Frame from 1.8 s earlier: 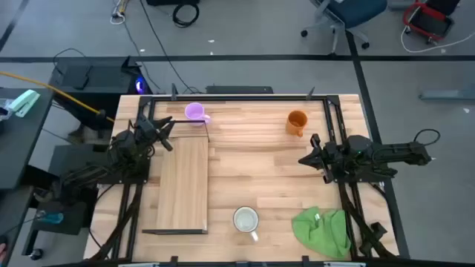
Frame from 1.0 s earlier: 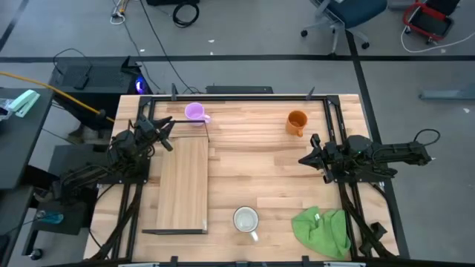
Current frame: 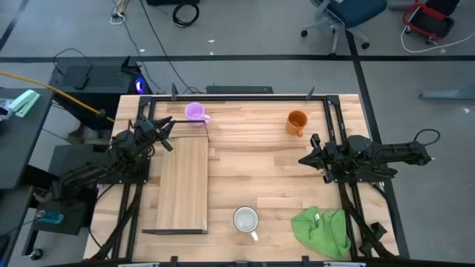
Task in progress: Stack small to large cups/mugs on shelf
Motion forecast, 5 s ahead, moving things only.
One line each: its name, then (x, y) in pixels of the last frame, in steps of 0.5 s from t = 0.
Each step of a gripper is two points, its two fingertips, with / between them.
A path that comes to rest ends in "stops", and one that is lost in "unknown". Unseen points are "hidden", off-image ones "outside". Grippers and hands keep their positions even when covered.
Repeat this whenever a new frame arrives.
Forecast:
robot's right gripper: (298, 162)/(298, 161) (298, 162)/(298, 161) (298, 162)/(298, 161) (298, 162)/(298, 161) (298, 162)/(298, 161) (298, 162)/(298, 161) (298, 162)/(298, 161) (298, 162)/(298, 161) (298, 162)/(298, 161) (303, 156)/(303, 155) (314, 150)/(313, 149)

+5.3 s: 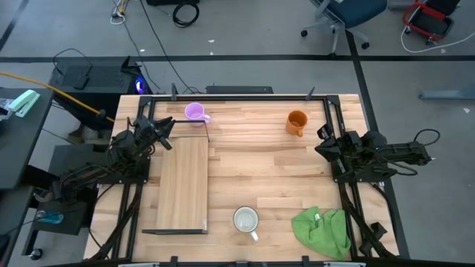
robot's left gripper: (172, 117)/(175, 120) (172, 117)/(175, 120) (173, 117)/(175, 120) (172, 117)/(175, 120) (173, 117)/(175, 120) (172, 117)/(175, 120) (172, 117)/(175, 120) (172, 117)/(175, 120) (172, 117)/(175, 120) (170, 114)/(172, 117) (158, 99)/(161, 102)
robot's right gripper: (315, 149)/(314, 148) (328, 143)/(328, 142) (324, 128)/(324, 128) (319, 118)/(319, 118) (311, 120)/(310, 119) (308, 118)/(308, 117) (296, 110)/(296, 109) (281, 98)/(282, 98) (266, 85)/(266, 85) (255, 80)/(256, 80) (257, 88)/(257, 87)

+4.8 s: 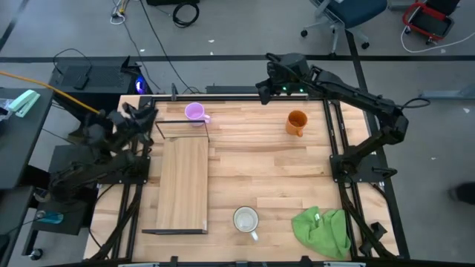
robot's left gripper: (155, 104)/(158, 108) (165, 81)/(169, 84) (171, 89)/(173, 91) (174, 92)/(177, 94) (182, 98)/(186, 102) (183, 98)/(188, 102) (184, 100)/(188, 104) (185, 101)/(190, 104) (185, 101)/(191, 104) (183, 103)/(189, 106) (187, 110)/(193, 113)
robot's right gripper: (255, 86)/(256, 85) (257, 96)/(258, 96) (257, 111)/(257, 111) (257, 118)/(257, 117) (257, 116)/(258, 116) (258, 116)/(258, 116) (257, 117)/(258, 116) (256, 121)/(256, 121) (256, 122)/(257, 121) (256, 125)/(256, 125) (255, 126)/(256, 125)

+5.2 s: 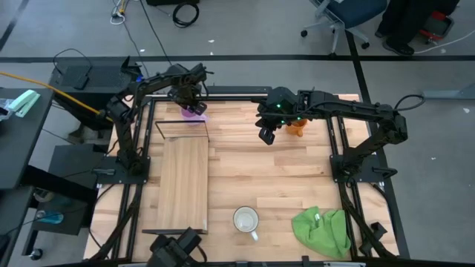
purple mug: (193, 114) (192, 114) (191, 113) (191, 113) (192, 114) (194, 114) (199, 112) (219, 98) (223, 123) (229, 139) (228, 147)
robot's left gripper: (187, 109)/(192, 113) (181, 100)/(186, 103) (179, 103)/(184, 106) (180, 111)/(185, 114) (183, 111)/(188, 112) (185, 109)/(187, 110) (192, 105)/(192, 105) (210, 93)/(210, 93) (216, 118)/(216, 118) (221, 133)/(222, 133) (221, 144)/(221, 144)
robot's right gripper: (255, 125)/(256, 125) (255, 125)/(256, 125) (255, 127)/(256, 126) (255, 127)/(256, 126) (255, 127)/(255, 126) (255, 127)/(255, 126) (256, 129)/(257, 128) (265, 135)/(265, 134) (276, 144)/(276, 143) (281, 162)/(282, 161) (286, 172)/(287, 172)

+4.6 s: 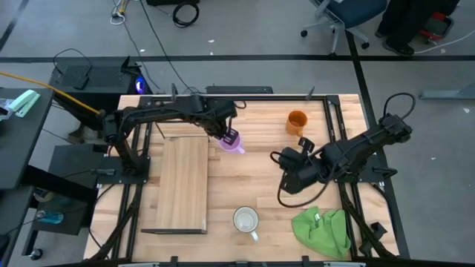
purple mug: (231, 142) (228, 149) (225, 154) stops
robot's left gripper: (223, 135)/(223, 136) (218, 145)/(219, 145) (218, 146)/(219, 146) (216, 148)/(217, 148) (214, 148)/(217, 150) (214, 146)/(217, 149) (209, 149)/(211, 152) (189, 127)/(192, 130) (175, 107)/(178, 109) (164, 85)/(168, 88) (160, 76)/(163, 78)
robot's right gripper: (282, 165)/(282, 164) (288, 174)/(288, 173) (291, 179)/(292, 178) (291, 179)/(292, 178) (291, 179)/(292, 178) (291, 178)/(291, 177) (291, 143)/(292, 142) (300, 110)/(301, 109) (301, 104)/(302, 104) (311, 99)/(312, 99) (308, 111)/(309, 111)

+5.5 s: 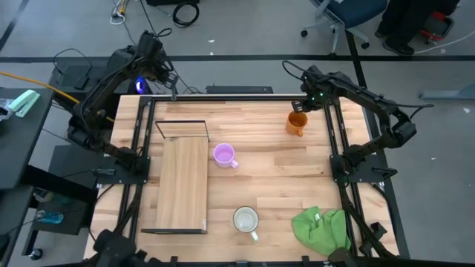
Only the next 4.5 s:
orange mug: (297, 123) (297, 123) (297, 123) (288, 136) (278, 148) (267, 161) (248, 175) (233, 186) (229, 187) (229, 188)
robot's right gripper: (302, 110)/(306, 110) (303, 117)/(308, 117) (303, 119)/(306, 118) (302, 115)/(302, 115) (285, 117)/(285, 117) (272, 157)/(273, 156) (247, 165)/(247, 165) (233, 175)/(233, 175) (228, 177)/(228, 176) (227, 177)/(227, 177)

